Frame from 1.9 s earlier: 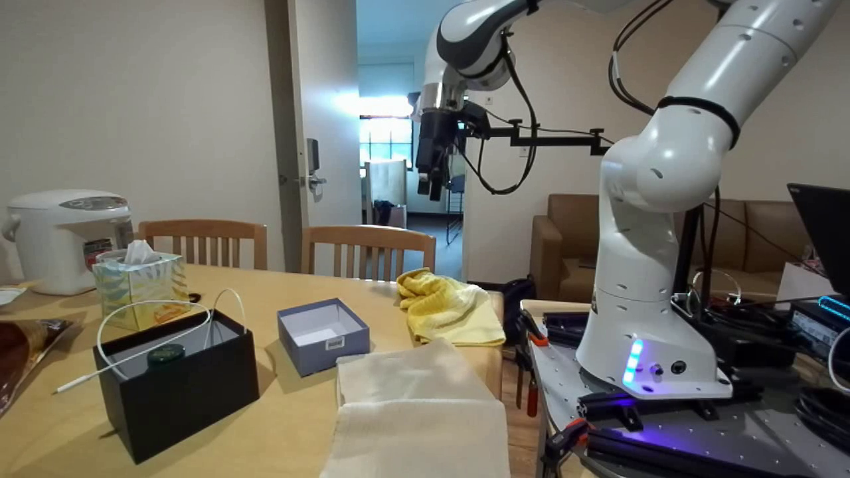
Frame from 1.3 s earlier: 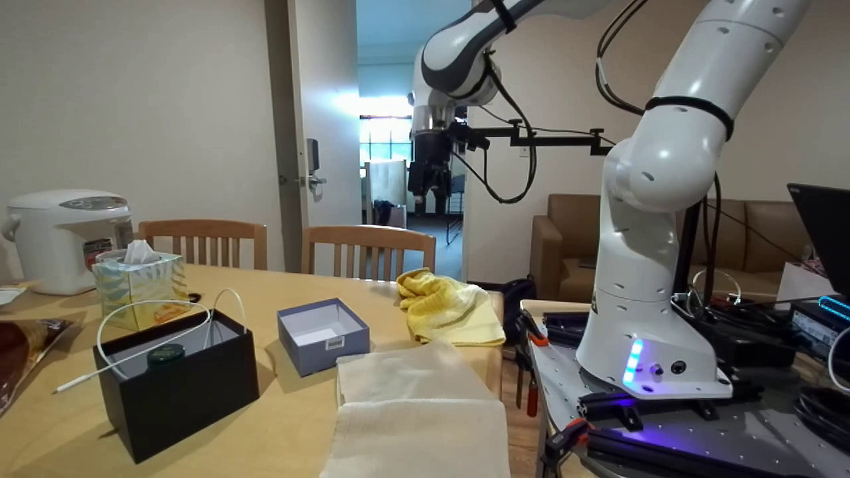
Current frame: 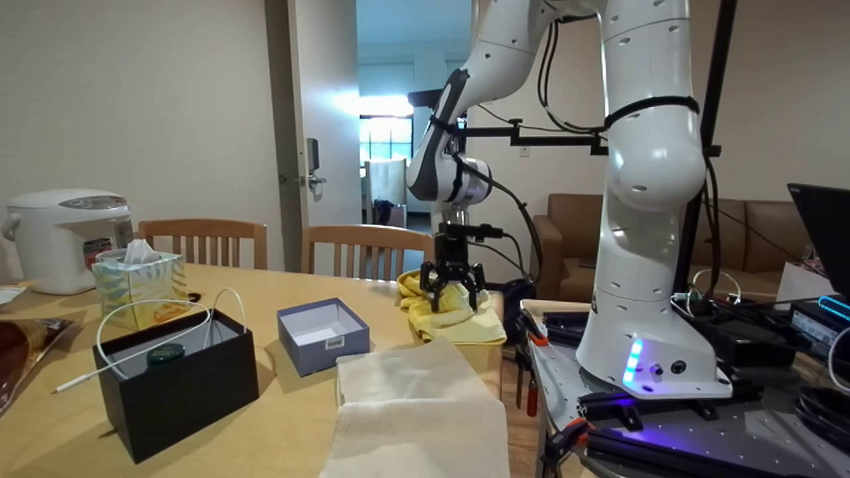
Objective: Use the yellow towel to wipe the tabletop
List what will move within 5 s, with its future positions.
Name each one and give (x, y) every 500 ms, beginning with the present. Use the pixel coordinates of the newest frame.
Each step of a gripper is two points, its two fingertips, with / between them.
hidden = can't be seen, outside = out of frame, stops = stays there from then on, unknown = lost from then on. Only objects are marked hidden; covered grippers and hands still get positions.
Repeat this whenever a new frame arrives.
yellow towel: (449, 308) (438, 309) (426, 309) (415, 314) (404, 317) (414, 305) (426, 290) (416, 299) (414, 311) (423, 322) (428, 320)
gripper: (473, 310)/(438, 311) (457, 312)/(421, 315) (434, 317)/(414, 319) (414, 316)/(405, 315) (403, 321)/(395, 321) (401, 310)/(394, 311) (426, 284)/(419, 284) (418, 294)/(410, 294) (426, 321)/(416, 321) (445, 345)/(435, 346) (439, 333)/(430, 333)

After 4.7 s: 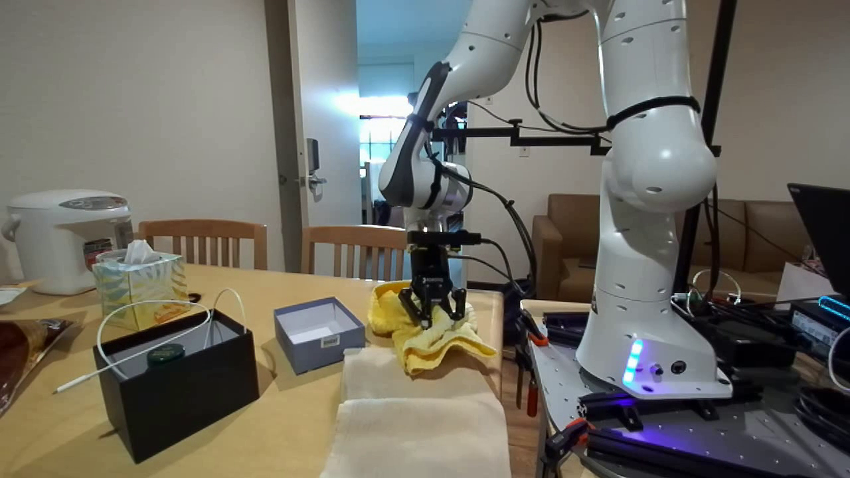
yellow towel: (428, 327) (429, 314) (431, 312) (430, 324) (433, 327) (440, 319) (447, 311) (451, 301) (450, 293) (439, 286) (423, 298)
small blue open box: (319, 335) (310, 323) stops
gripper: (442, 341)/(433, 342) (440, 327)/(431, 327) (443, 323)/(434, 322) (441, 339)/(432, 338) (441, 354)/(431, 353) (455, 336)/(445, 337) (457, 313)/(448, 315) (461, 287)/(452, 289) (461, 287)/(452, 289) (445, 276)/(436, 277) (426, 289)/(418, 291)

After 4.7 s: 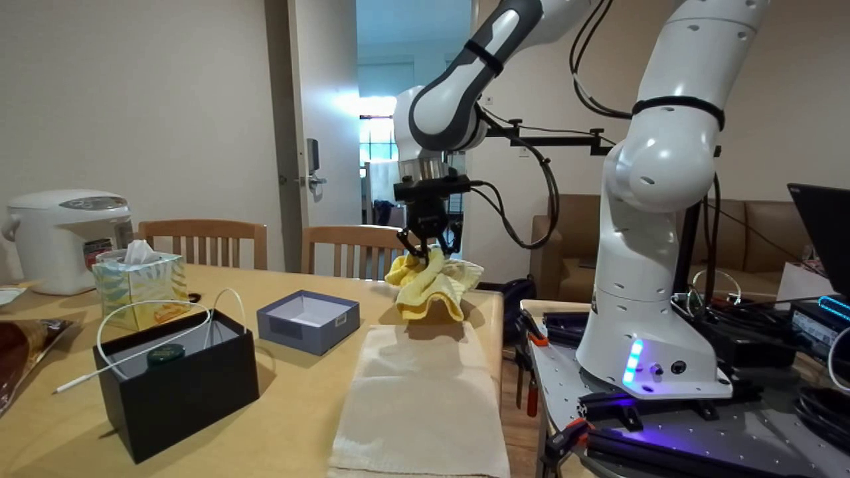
yellow towel: (433, 283) (417, 306) (412, 310) (424, 298) (429, 296) (396, 318) (356, 344) (359, 345) (361, 336) (374, 324) (402, 313)
small blue open box: (308, 321) (308, 321) (308, 321) (308, 321) (308, 321) (294, 326) (276, 332) stops
folded beige cloth: (421, 405) (421, 405) (419, 402) (412, 383) (410, 375) (401, 394) (389, 418) stops
gripper: (439, 273)/(430, 275) (422, 303)/(414, 305) (416, 314)/(407, 315) (426, 306)/(418, 307) (436, 303)/(429, 303) (399, 326)/(390, 324) (363, 354)/(352, 351) (365, 355)/(354, 353) (364, 350)/(354, 348) (373, 314)/(364, 311) (404, 298)/(395, 296)

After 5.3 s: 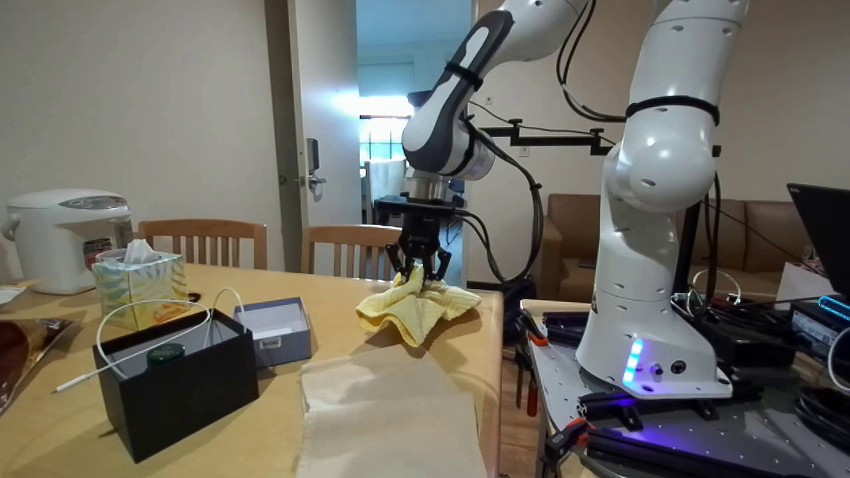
yellow towel: (417, 307) (429, 315) (436, 317) (446, 308) (460, 300) (453, 298) (394, 317) (368, 332) (376, 329) (393, 319) (411, 309)
gripper: (417, 297)/(409, 296) (435, 324)/(427, 323) (436, 323)/(429, 323) (444, 314)/(438, 313) (455, 306)/(451, 305) (452, 301)/(448, 300) (382, 314)/(376, 312) (355, 346)/(347, 344) (385, 340)/(376, 340) (397, 326)/(390, 326) (415, 311)/(409, 312)

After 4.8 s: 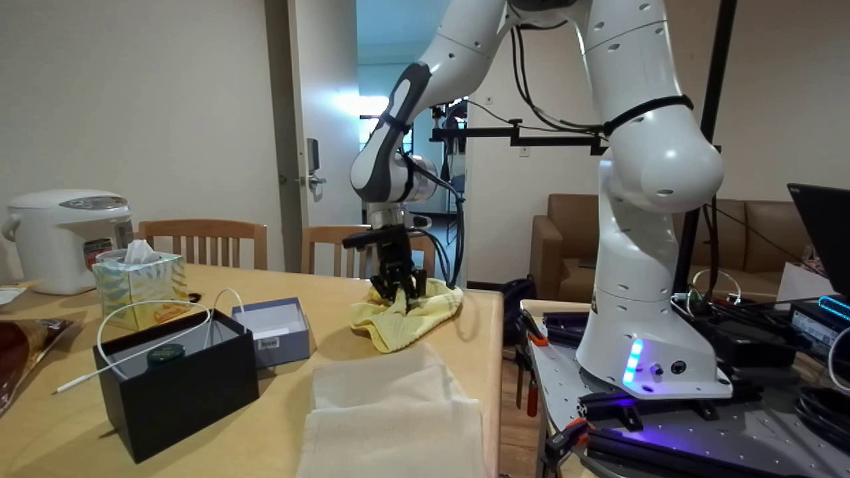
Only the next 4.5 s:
yellow towel: (405, 313) (418, 303) (398, 307) (382, 316) (389, 317) stops
gripper: (407, 317)/(401, 318) (419, 306)/(413, 307) (398, 308)/(390, 307) (386, 315)/(358, 310) (404, 320)/(364, 315) (418, 300)/(379, 296) (409, 274)/(365, 266) (400, 272)/(354, 260) (409, 271)/(363, 265) (432, 267)/(391, 274)

